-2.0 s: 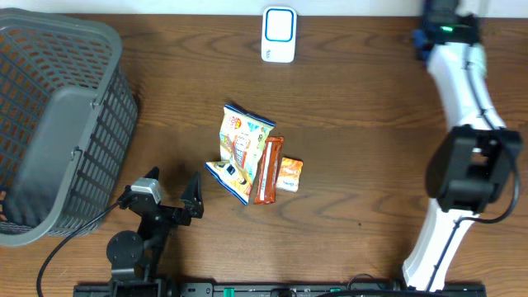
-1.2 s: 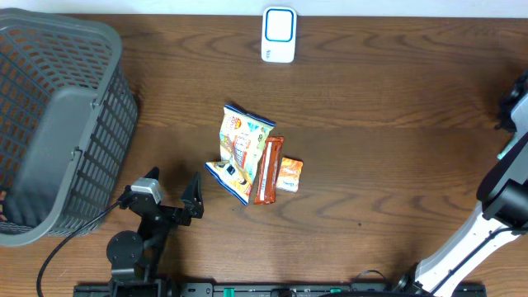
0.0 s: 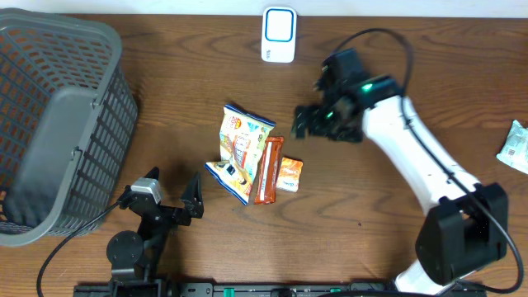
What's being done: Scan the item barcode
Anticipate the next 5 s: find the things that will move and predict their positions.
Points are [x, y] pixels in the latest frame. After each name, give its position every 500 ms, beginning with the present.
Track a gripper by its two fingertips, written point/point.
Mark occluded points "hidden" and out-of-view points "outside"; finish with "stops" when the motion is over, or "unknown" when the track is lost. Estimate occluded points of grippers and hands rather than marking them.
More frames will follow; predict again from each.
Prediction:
small orange packet: [290, 174] [290, 174] [290, 174] [288, 177] [298, 158] [326, 187] [312, 139] [299, 90] [280, 17] [281, 31] [324, 10]
robot's right gripper: [291, 134]/[328, 135] [283, 171]/[300, 141] [283, 181]/[293, 155] [287, 169]/[287, 169] [306, 150]/[306, 150] [335, 186]/[335, 186] [329, 172]/[329, 172] [306, 83]/[306, 83] [288, 13]/[288, 13] [289, 27]/[289, 27] [304, 19]/[304, 19]

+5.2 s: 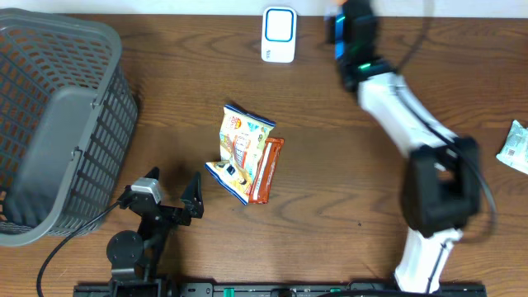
small orange packet: [342, 2] hidden [492, 113] stops
yellow snack bag with blue edges: [240, 153] [240, 153] [240, 153] [240, 153] [242, 155] [243, 156] [245, 158] [273, 146] [277, 140] [275, 152] [291, 160]
red snack bar: [266, 170] [266, 170] [266, 170] [266, 170] [268, 169] [269, 169] [270, 168] [279, 172] stops
robot's right gripper: [365, 6]/[365, 6] outside [502, 101]/[521, 123] [490, 2]/[512, 32] [254, 77]/[287, 81] [207, 142]/[244, 131] [247, 150]/[247, 150] [268, 139]/[268, 139] [273, 133]/[273, 133] [272, 137]/[272, 137] [273, 165]/[265, 139]

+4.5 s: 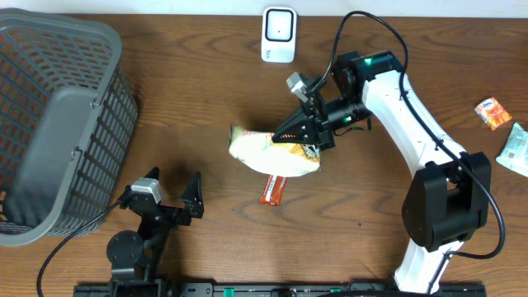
yellow snack bag with blue edges: [275, 152] [291, 160] [295, 162] [295, 162] [295, 162] [294, 162] [291, 161] [288, 155] [298, 122] [308, 88] [307, 57]
robot's right gripper: [272, 137]/[272, 137] [273, 165]/[265, 139] [295, 174]/[302, 143] [299, 157]/[324, 121] [294, 172]/[312, 143] [298, 171]/[306, 156] [292, 172]/[292, 172] [285, 175]/[285, 175] [287, 170]/[287, 170] [309, 104]/[309, 104] [317, 47]/[317, 47]

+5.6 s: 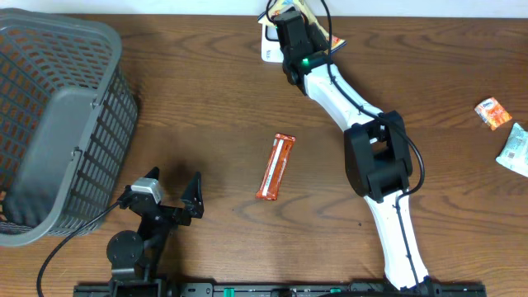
yellow snack bag with blue edges: [303, 23] [310, 22] [308, 25] [311, 27] [316, 29] [314, 29] [304, 28] [392, 50] [481, 76] [521, 110] [520, 106]
robot's right gripper: [311, 31]/[311, 31] [316, 22]/[316, 22] [314, 27]/[314, 27] [325, 12]/[325, 12] [321, 32]/[321, 32] [323, 49]/[323, 49] [322, 43]/[322, 43] [366, 43]/[366, 43] [506, 91]/[506, 91] [525, 108]/outside [438, 31]/[468, 59]

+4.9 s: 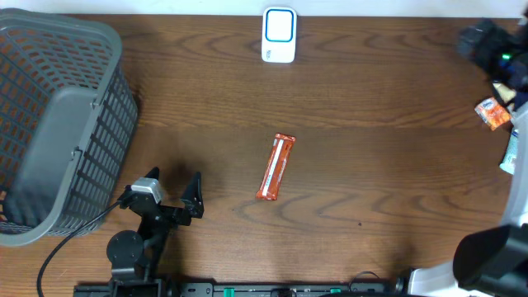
red snack bar: [276, 167] [276, 167] [276, 167] [275, 167] [274, 167] [279, 167] [296, 163] [288, 167] stops
robot's right gripper: [462, 30]/[496, 56] [286, 104]/[320, 116] [254, 160]/[285, 158] [258, 166]/[286, 163] [264, 154]/[288, 154] [282, 155]/[282, 155] [307, 150]/[307, 150] [296, 149]/[302, 168] [301, 118]/[338, 120] [294, 153]/[303, 131] [290, 144]/[314, 130]

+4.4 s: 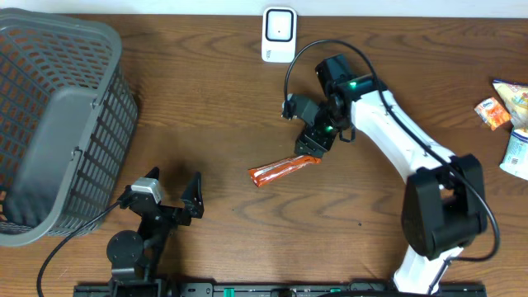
red snack bar: [285, 168] [285, 168] [285, 168] [273, 177] [274, 183] [296, 175] [296, 178] [295, 183] [295, 184] [298, 179] [301, 158]
robot's right gripper: [296, 151]/[307, 130] [286, 146]/[307, 128] [291, 150]/[314, 145] [284, 165]/[294, 166] [292, 172]/[292, 172] [314, 160]/[320, 157] [304, 170]/[315, 155] [294, 194]/[302, 177] [292, 192]/[298, 180] [295, 185]/[295, 185] [299, 156]/[299, 156]

